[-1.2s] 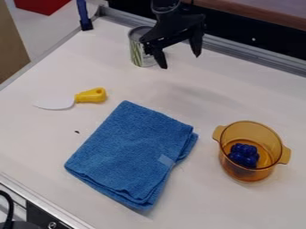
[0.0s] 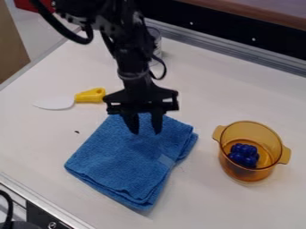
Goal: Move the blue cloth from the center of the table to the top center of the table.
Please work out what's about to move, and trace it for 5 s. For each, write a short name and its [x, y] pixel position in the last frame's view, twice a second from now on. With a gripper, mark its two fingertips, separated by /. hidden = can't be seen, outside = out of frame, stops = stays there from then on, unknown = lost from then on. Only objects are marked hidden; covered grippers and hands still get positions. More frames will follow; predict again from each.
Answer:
blue folded cloth: [133, 153] [133, 153] [133, 153] [140, 145] [147, 137] [174, 122] [191, 107] [204, 92] [205, 92] [202, 91] [201, 90]
black robot gripper: [135, 133]/[157, 133] [141, 138]/[155, 139] [146, 143]/[153, 144] [153, 139]/[159, 140] [160, 135]/[166, 136] [186, 120]/[193, 121] [203, 105]/[210, 106] [216, 91]/[223, 92] [216, 90]/[223, 91] [196, 66]/[220, 62] [174, 60]/[209, 54]

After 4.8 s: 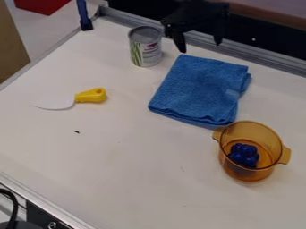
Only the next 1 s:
black robot gripper: [184, 52]/[218, 45] [160, 72]/[195, 66] [153, 97]/[189, 92]

